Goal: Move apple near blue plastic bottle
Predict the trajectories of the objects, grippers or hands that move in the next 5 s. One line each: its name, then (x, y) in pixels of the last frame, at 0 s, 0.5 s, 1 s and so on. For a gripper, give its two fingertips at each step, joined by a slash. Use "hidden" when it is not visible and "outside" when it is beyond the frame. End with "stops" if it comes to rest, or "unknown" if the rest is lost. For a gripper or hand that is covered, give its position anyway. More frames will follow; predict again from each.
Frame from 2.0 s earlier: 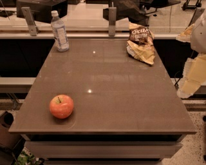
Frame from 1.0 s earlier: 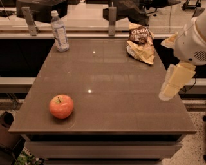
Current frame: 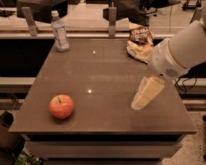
robot gripper with yellow padded fingers: (134, 107)/(136, 56) (121, 111)/(122, 61) (108, 114)/(109, 66) (107, 113)/(107, 66) (105, 111)/(106, 66) (100, 114)/(101, 69) (95, 117)/(97, 71) (89, 121)/(91, 75) (80, 124)/(83, 77) (71, 129)/(74, 82) (63, 129)/(66, 87)

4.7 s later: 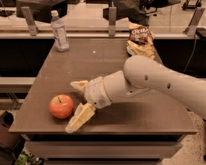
red apple: (61, 106) (61, 106) (61, 107) (59, 108) (59, 108) (60, 106) (67, 90) (75, 70) (80, 53) (81, 48) (80, 47)
robot gripper with yellow padded fingers: (68, 131)/(71, 83) (60, 129)/(63, 89) (56, 125)/(59, 95) (54, 121)/(57, 98) (54, 121)/(56, 99) (55, 119)/(57, 97) (61, 102)/(65, 82) (69, 81)/(72, 63) (73, 63)/(78, 47) (74, 56)/(80, 41) (74, 53)/(79, 40)

